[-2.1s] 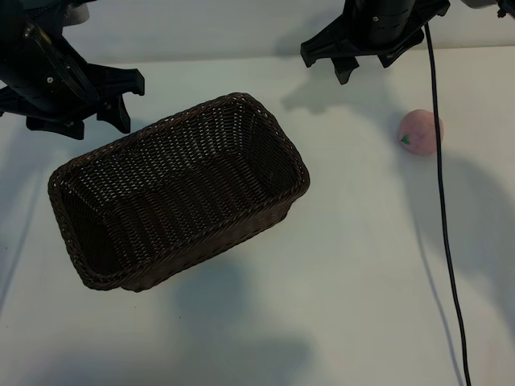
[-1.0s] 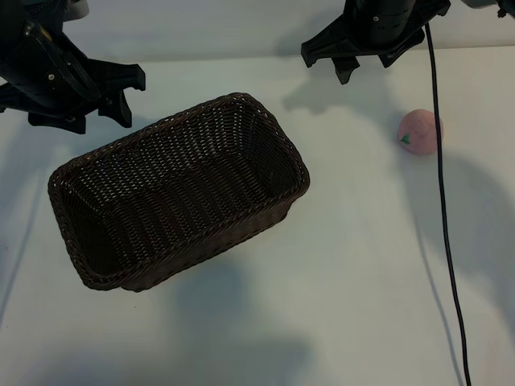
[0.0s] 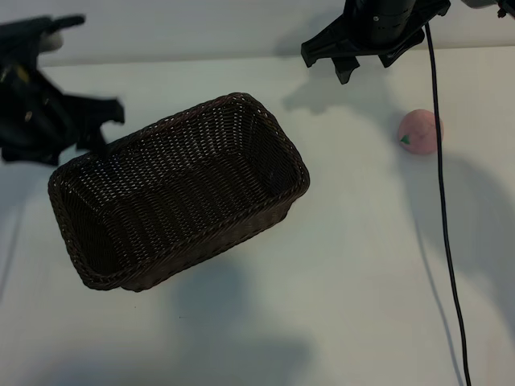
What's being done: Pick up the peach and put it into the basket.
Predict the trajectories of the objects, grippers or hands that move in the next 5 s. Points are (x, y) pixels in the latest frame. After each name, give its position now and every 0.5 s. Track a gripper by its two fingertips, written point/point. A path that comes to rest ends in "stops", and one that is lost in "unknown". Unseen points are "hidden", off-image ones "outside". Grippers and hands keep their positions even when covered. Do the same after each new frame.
dark brown wicker basket: (179, 191) (179, 191) (179, 191) (179, 192) (187, 199) (199, 204) (203, 206) (201, 204) (210, 176) (225, 173) (238, 169)
robot's left gripper: (62, 155)/(103, 148) (42, 240)/(83, 227) (61, 234)/(98, 218) (86, 244)/(120, 229) (95, 241)/(118, 230) (98, 242)/(121, 231) (108, 223)/(131, 211) (103, 189)/(125, 180) (117, 156)/(138, 148) (146, 165)/(164, 156) (151, 154)/(169, 145)

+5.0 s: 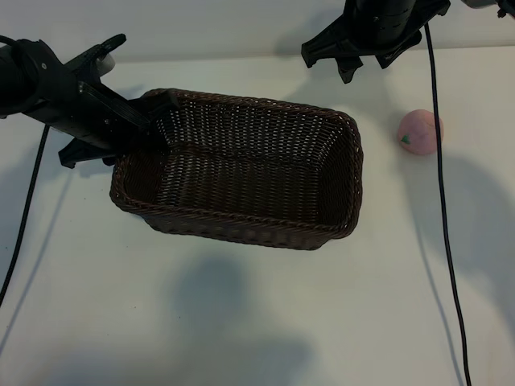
robot's left gripper: (151, 154)/(169, 144) (153, 163)/(170, 154) (153, 172)/(170, 163) (156, 173)/(172, 162) (158, 167)/(173, 156) (157, 168)/(173, 157) (159, 177)/(175, 166) (144, 179)/(179, 157) (118, 151)/(157, 136) (82, 109)/(125, 102) (69, 110)/(113, 105)
robot's right gripper: (301, 94)/(333, 78) (301, 94)/(333, 78) (301, 94)/(333, 78) (301, 94)/(333, 78) (301, 94)/(333, 78) (301, 94)/(333, 78) (301, 94)/(333, 78) (301, 94)/(333, 78) (300, 94)/(332, 79) (299, 95)/(331, 80) (324, 85)/(356, 73)

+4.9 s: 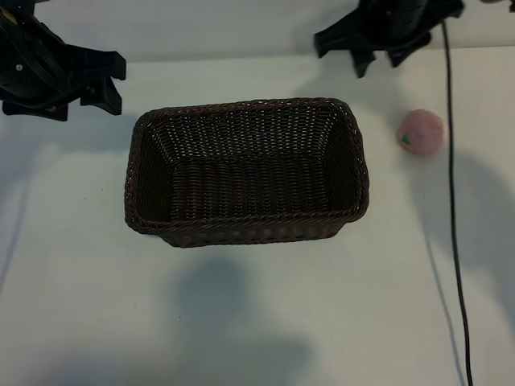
pink peach: (421, 132) (421, 132) (421, 132) (425, 133) (442, 109) (442, 77) (367, 103) (314, 122) (286, 166) (278, 176) (274, 185)
robot's right gripper: (313, 88)/(344, 76) (372, 122)/(408, 111) (358, 130)/(391, 121) (375, 144)/(385, 141) (400, 111)/(403, 110) (427, 63)/(431, 62) (332, 108)/(335, 107) (267, 129)/(271, 128) (249, 184)/(252, 182) (237, 198)/(243, 195) (225, 200)/(255, 182)

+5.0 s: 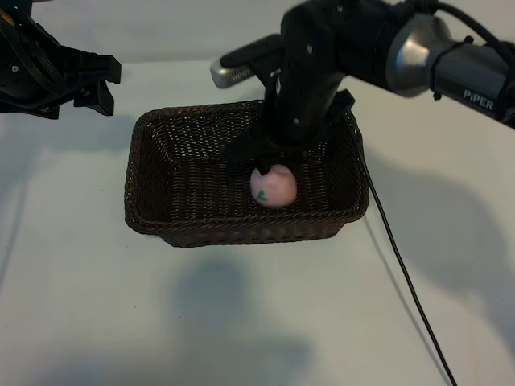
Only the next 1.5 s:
robot's right gripper: (224, 197)/(254, 179) (241, 146)/(273, 125) (321, 93)/(355, 79) (337, 86)/(370, 73)

